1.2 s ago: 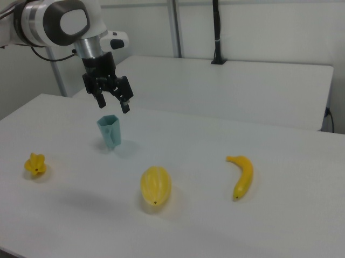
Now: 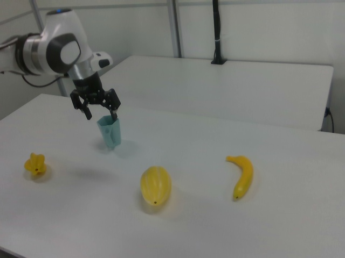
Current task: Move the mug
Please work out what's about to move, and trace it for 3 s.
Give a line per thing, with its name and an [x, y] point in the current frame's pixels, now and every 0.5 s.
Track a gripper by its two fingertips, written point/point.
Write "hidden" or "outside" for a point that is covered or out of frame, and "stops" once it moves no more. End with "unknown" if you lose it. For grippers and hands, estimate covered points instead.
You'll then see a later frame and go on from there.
teal mug: [110, 131] [110, 131] [112, 130] [109, 133] [103, 142] [107, 153] [110, 165]
gripper: [115, 119]/[92, 119] [120, 136]/[99, 137] [114, 139]/[108, 140] [113, 137]/[107, 138] [95, 152]/[90, 151] [108, 170]/[102, 169] [109, 178]/[97, 176]

